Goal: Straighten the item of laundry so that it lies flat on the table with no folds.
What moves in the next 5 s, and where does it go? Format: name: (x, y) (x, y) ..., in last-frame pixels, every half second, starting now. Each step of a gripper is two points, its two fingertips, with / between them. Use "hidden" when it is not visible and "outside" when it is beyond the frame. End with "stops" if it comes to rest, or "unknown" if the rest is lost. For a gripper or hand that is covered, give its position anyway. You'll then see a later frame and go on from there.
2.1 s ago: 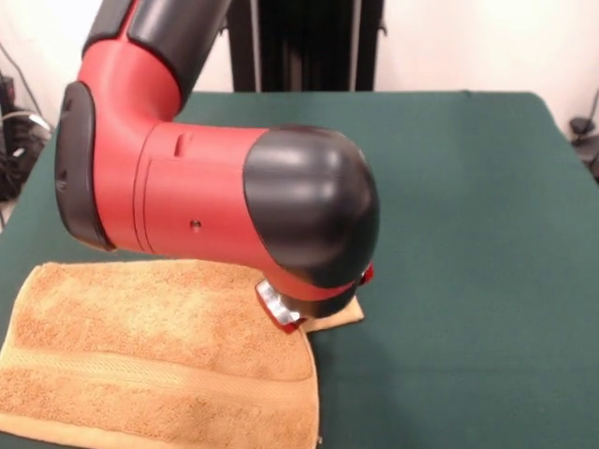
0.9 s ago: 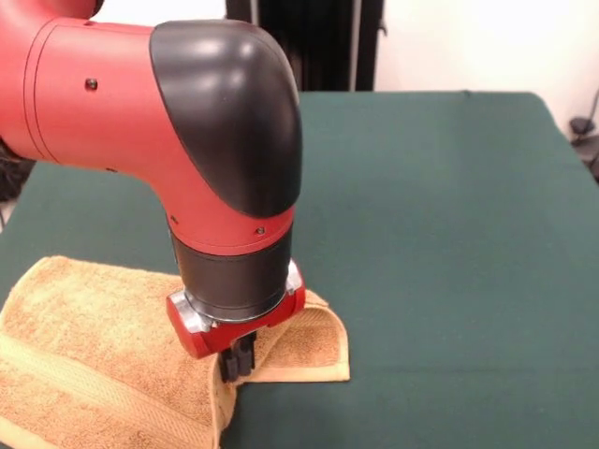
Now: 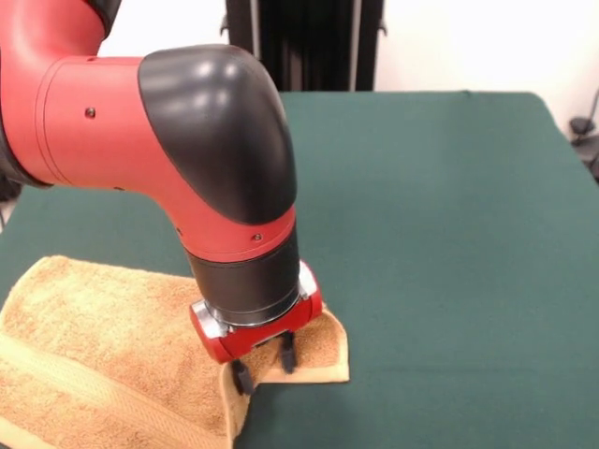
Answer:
gripper: (288, 374)/(261, 386) (301, 371)/(261, 390) (305, 372)/(265, 391) (314, 364)/(274, 384) (330, 349)/(293, 369) (335, 342)/(298, 363) (335, 364)/(298, 384) (334, 365)/(298, 385) (334, 365)/(297, 385) (307, 379)/(307, 379) (307, 380)/(307, 380)

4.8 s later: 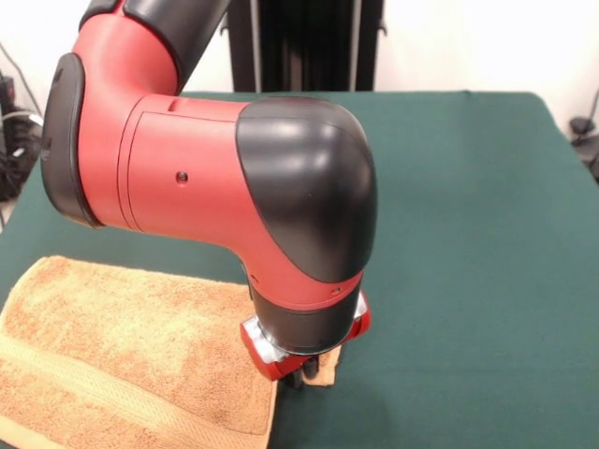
orange towel: (147, 360) (147, 360) (147, 357) (180, 339) (221, 276) (231, 240) (229, 236) (227, 245) (224, 251) (222, 261) (206, 295)
gripper: (307, 379)/(307, 379) (308, 378)/(308, 378) (308, 374)/(308, 374) (329, 299)/(329, 299) (351, 198)/(351, 198) (332, 147)/(332, 147) (319, 135)/(319, 135) (318, 162)/(318, 162) (318, 164)/(290, 178) (320, 174)/(291, 186) (332, 222)/(304, 240)

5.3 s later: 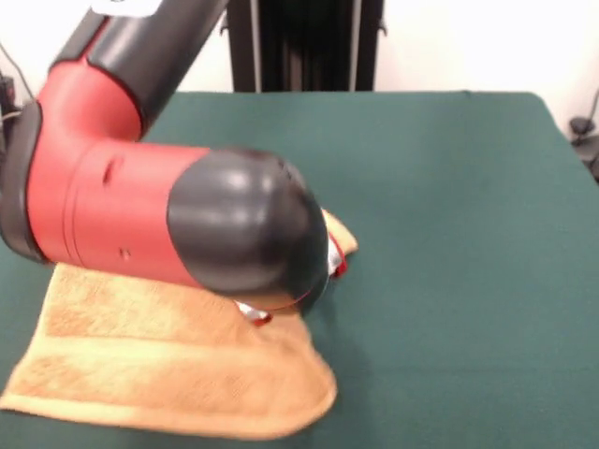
orange towel: (187, 326) (164, 369) (166, 372) (166, 372) (166, 372) (165, 371) (162, 368) (159, 368) (162, 370) stops
gripper: (321, 276)/(288, 296) (298, 429)/outside outside outside outside (360, 429)/outside (307, 393)/(307, 393) (257, 384)/(257, 384) (265, 420)/(265, 420) outside outside

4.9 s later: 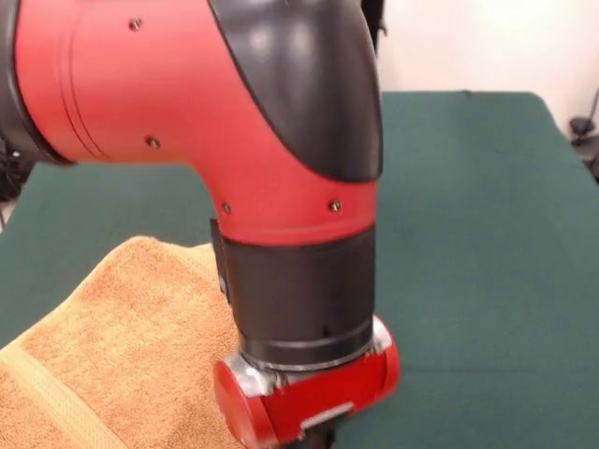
gripper: outside (263, 429)/(263, 429) (254, 389)/(254, 389) (266, 399)/(266, 399) (277, 394)/(277, 394) (314, 376)/(314, 376) (327, 373)/(327, 373) (328, 358)/(328, 358) (333, 343)/(333, 343) (336, 349)/(336, 349) (330, 363)/(330, 363)

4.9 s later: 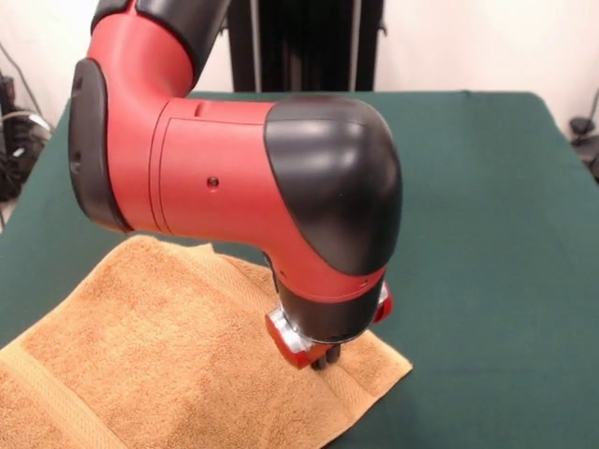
orange towel: (176, 375) (178, 378) (179, 379) (180, 379) (202, 378) (208, 378) stops
gripper: (330, 363)/(330, 363) (334, 375)/(334, 375) (336, 379)/(336, 379) (340, 377)/(340, 377) (386, 373)/(386, 373) (457, 350)/(457, 350) (539, 344)/(539, 344) (585, 343)/(585, 343) (551, 319)/(551, 319) (462, 330)/(462, 330) (413, 353)/(413, 353)

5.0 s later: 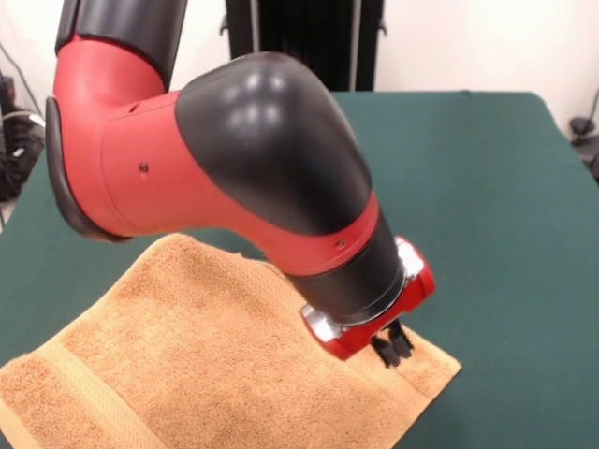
orange towel: (208, 378) (208, 378) (208, 378) (209, 379) (210, 381) (212, 386) (219, 400) (226, 412) (229, 415) (229, 415) (225, 412)
gripper: (413, 353)/(413, 353) (390, 370)/(390, 370) (389, 372)/(389, 372) (391, 379)/(391, 379) (393, 384)/(393, 384) (394, 396)/(394, 396) (406, 444)/(406, 444) outside outside outside outside

